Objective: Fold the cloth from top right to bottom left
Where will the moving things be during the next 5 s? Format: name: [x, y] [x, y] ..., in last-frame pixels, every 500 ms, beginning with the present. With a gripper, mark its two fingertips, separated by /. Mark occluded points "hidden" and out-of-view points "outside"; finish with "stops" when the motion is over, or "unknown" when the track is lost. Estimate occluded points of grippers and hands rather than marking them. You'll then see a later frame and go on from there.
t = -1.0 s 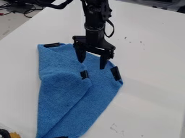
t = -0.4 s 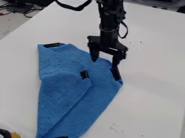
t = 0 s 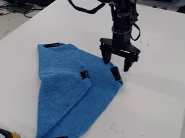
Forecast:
blue cloth with black tape: [73, 86] [73, 86] [73, 86] [73, 86] [74, 86] [73, 87] [70, 90] [69, 92] [64, 92] [61, 92] [58, 91]
black robot gripper: [106, 64]/[126, 71] [109, 68]/[127, 75] [113, 72]/[123, 76] [115, 73]/[119, 73] [114, 69]/[116, 68] [106, 61]/[108, 61] [85, 65]/[88, 65] [73, 79]/[76, 79] [65, 83]/[68, 83] [48, 75]/[64, 76] [34, 65]/[53, 69]

